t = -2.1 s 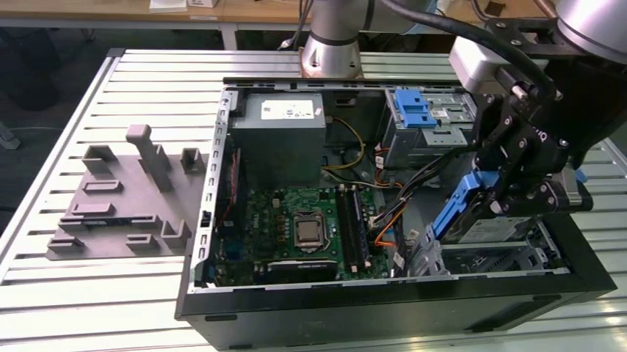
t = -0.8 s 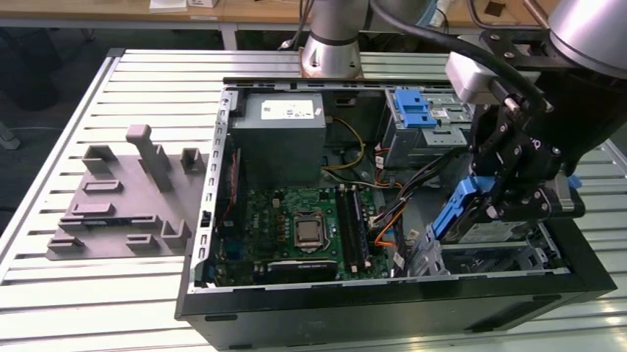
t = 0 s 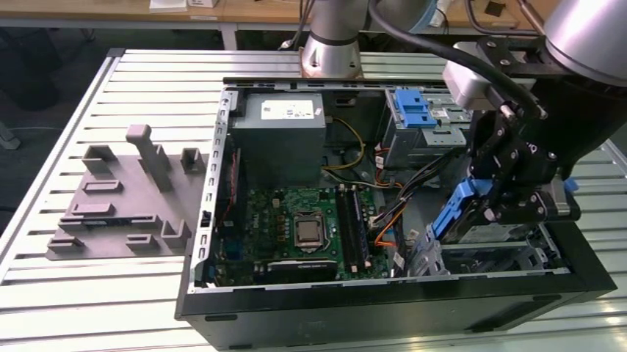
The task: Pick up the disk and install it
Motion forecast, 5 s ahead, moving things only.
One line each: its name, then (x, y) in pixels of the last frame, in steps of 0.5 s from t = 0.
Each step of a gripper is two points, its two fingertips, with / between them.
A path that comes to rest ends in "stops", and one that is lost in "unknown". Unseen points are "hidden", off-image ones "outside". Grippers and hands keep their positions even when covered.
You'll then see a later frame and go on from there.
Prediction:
hard disk in blue caddy: (492, 219) (490, 221) (489, 223) (487, 224) (486, 226) (485, 227) (484, 229) (484, 229) (479, 236) (466, 253) (466, 253)
gripper: (468, 196)/(477, 218) (467, 198)/(476, 219) (466, 200)/(474, 221) (464, 201)/(473, 223) (463, 203)/(472, 224) (462, 204)/(471, 226) stops

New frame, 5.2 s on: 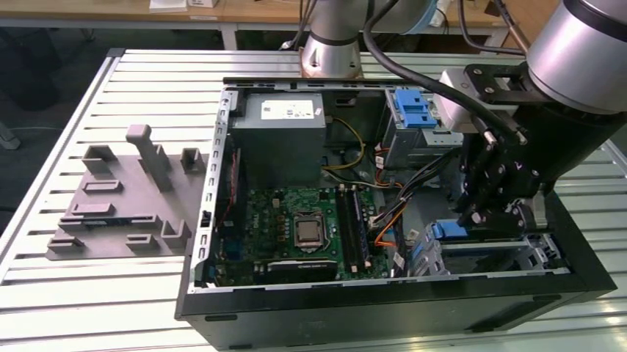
gripper: (462, 209)/(468, 225) (464, 216)/(465, 218) (465, 217)/(465, 217) (464, 217)/(465, 217) (465, 217)/(466, 217) (470, 217)/(470, 217) (482, 216)/(482, 217) (494, 216)/(495, 216) (497, 214)/(498, 214) (501, 211)/(501, 211) (511, 208)/(511, 208)

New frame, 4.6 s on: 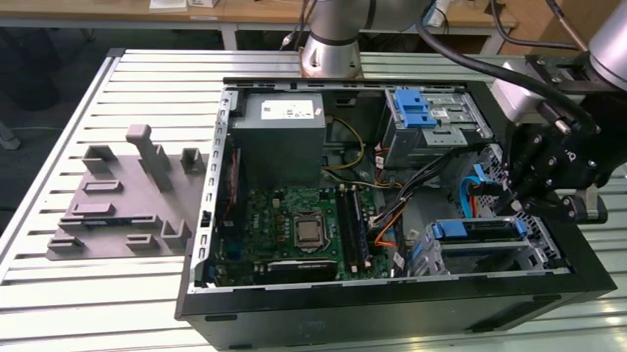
gripper: (503, 210)/(503, 211) (512, 207)/(512, 208) (511, 204)/(512, 204) (510, 198)/(510, 199) (511, 195)/(511, 195) (510, 190)/(510, 191) (506, 185)/(507, 186) (506, 185)/(506, 186) (506, 185)/(507, 187) (501, 178)/(506, 188) (498, 180)/(504, 189)

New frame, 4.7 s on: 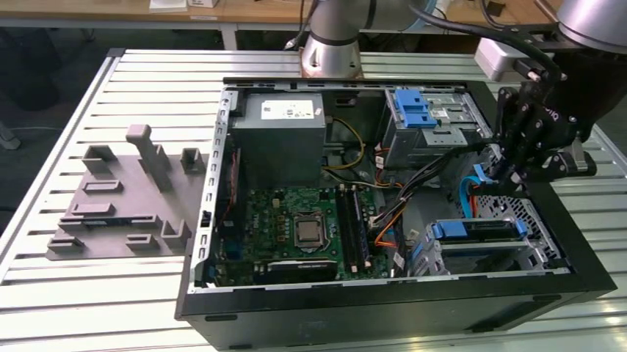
gripper: (500, 179)/(505, 189) (498, 181)/(504, 190) (499, 185)/(505, 194) (499, 186)/(505, 196) (499, 186)/(505, 196) (500, 189)/(503, 193) (497, 186)/(500, 191) (498, 189)/(500, 194) (498, 190)/(500, 195) (501, 196)/(503, 201) (502, 200)/(505, 205)

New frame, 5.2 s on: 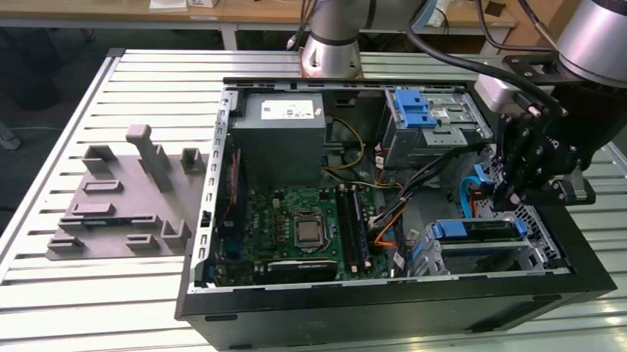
gripper: (502, 202)/(505, 207) (499, 204)/(502, 209) (496, 209)/(499, 214) (497, 210)/(499, 215) (497, 213)/(499, 218) stops

